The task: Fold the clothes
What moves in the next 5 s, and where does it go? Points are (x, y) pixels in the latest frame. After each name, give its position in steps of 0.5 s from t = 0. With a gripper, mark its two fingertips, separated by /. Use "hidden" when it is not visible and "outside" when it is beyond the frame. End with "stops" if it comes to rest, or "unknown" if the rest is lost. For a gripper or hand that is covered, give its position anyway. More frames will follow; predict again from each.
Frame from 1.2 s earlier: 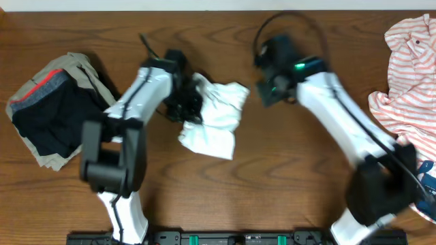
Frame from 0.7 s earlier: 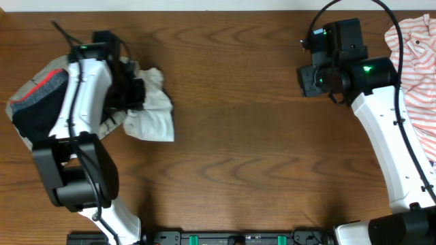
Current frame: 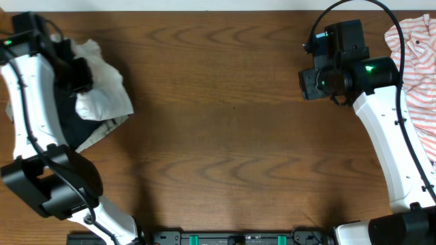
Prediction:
white garment: (95, 83) (67, 88) (59, 95) stops
robot's left gripper: (87, 88)/(88, 87) (55, 95)/(56, 94) (24, 118)/(47, 101) (29, 106)/(50, 89) (110, 51)/(143, 51) (138, 52)/(171, 56) (121, 92)/(161, 100) (132, 154)/(167, 162) (133, 161)/(168, 168) stops
robot's right gripper: (301, 84)/(322, 78) (301, 86)/(322, 80) (301, 87)/(322, 82) (301, 81)/(321, 75) (305, 52)/(343, 46) (312, 61)/(351, 57) (324, 108)/(368, 105) (312, 165)/(349, 163) (313, 177)/(349, 175) (316, 142)/(358, 134) (309, 141)/(347, 132)

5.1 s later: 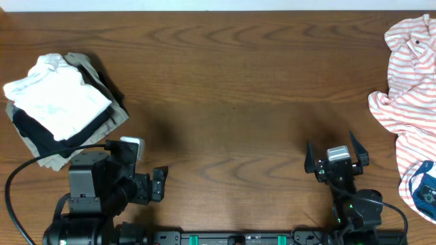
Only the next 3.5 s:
robot's left gripper: (133, 161)/(168, 168) (133, 161)/(168, 168) (129, 165)/(165, 172) (116, 149)/(154, 152) (123, 138)/(160, 143) stops

